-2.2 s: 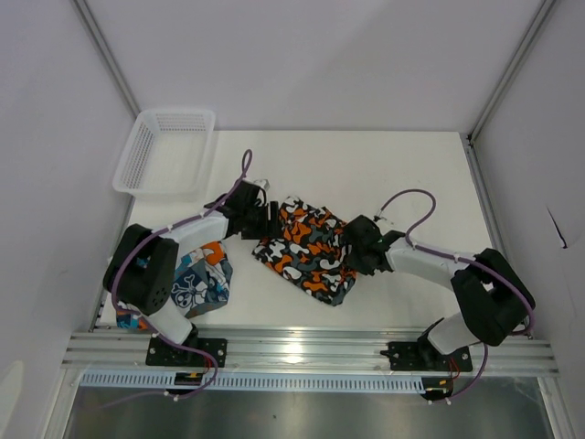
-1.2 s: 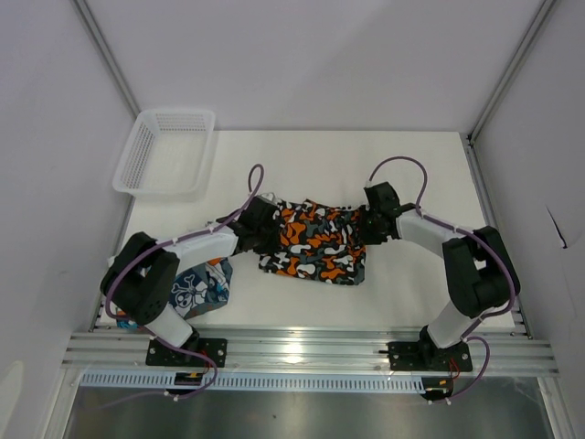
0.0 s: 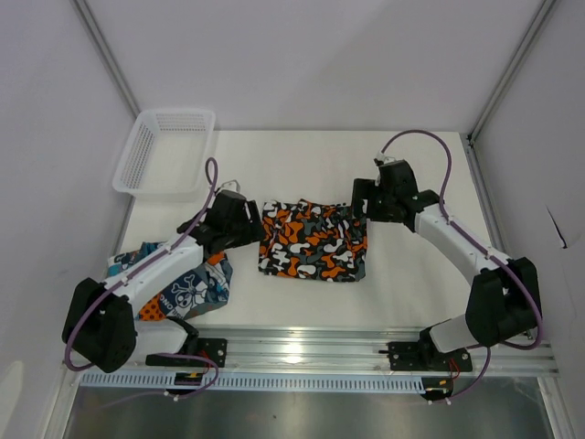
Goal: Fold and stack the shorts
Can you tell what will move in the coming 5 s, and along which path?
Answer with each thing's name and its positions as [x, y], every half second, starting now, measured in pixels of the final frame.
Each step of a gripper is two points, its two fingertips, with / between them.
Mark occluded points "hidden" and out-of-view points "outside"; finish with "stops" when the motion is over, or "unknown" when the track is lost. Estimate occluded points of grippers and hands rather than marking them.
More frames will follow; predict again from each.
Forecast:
orange camouflage shorts: [313, 241] [313, 241] [313, 241] [313, 241] [312, 242] [312, 244] [312, 246] [312, 247] [312, 247] [305, 245] [273, 242]
robot's left gripper: [242, 238]/[264, 232] [245, 235]/[271, 230] [254, 232]/[279, 227] [262, 234]/[284, 229] [267, 237]/[286, 233] [270, 241]/[288, 240] [272, 241]/[283, 240] [276, 240]/[278, 240] [277, 240]/[277, 240] [272, 236]/[272, 236] [242, 231]/[242, 231]
robot's right gripper: [350, 214]/[378, 215] [349, 220]/[377, 224] [345, 230]/[367, 236] [342, 231]/[359, 237] [342, 234]/[356, 239] [343, 241]/[354, 243] [340, 241]/[355, 244] [348, 244]/[358, 246] [349, 243]/[353, 245] [348, 247]/[348, 247] [312, 231]/[312, 231]

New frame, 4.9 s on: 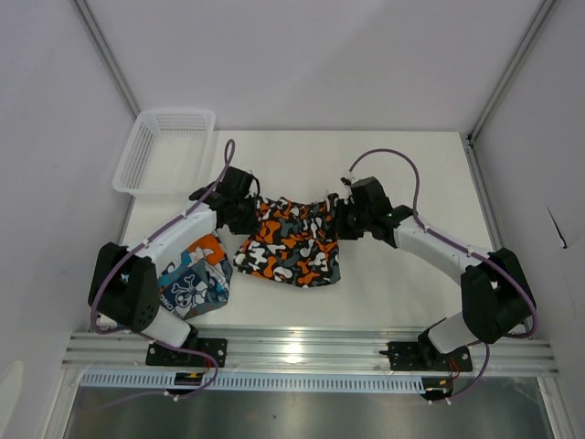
orange camouflage shorts: [291, 241] [233, 244] [195, 257] [177, 266] [166, 269] [167, 269] [169, 272] stops
robot's left gripper: [255, 231]/[255, 231] [198, 231]/[198, 231] [156, 255]/[156, 255] [134, 267]/[134, 267] [121, 263]/[121, 263] [124, 266]/[124, 266] [117, 278]/[133, 260] [112, 266]/[135, 238] [149, 258]/[169, 232] [162, 251]/[177, 225] [162, 263]/[168, 236]
robot's right gripper: [327, 235]/[327, 235] [275, 236]/[275, 236] [228, 242]/[228, 242] [204, 251]/[204, 251] [194, 262]/[194, 262] [196, 257]/[196, 257] [200, 260]/[200, 260] [209, 259]/[216, 258] [219, 245]/[239, 245] [197, 243]/[210, 242] [190, 277]/[202, 279]

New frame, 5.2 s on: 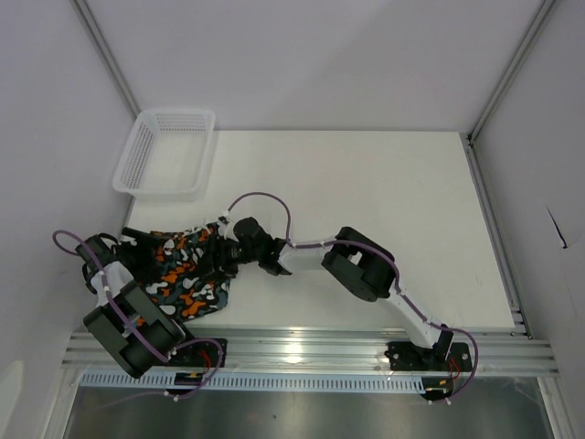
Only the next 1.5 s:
robot's left gripper: [162, 266]/[168, 239] [141, 245]/[152, 219] [192, 220]/[215, 204] [220, 243]/[247, 235]
robot's right gripper: [192, 275]/[205, 279] [197, 258]/[213, 260] [268, 206]/[290, 204] [357, 215]/[388, 214]

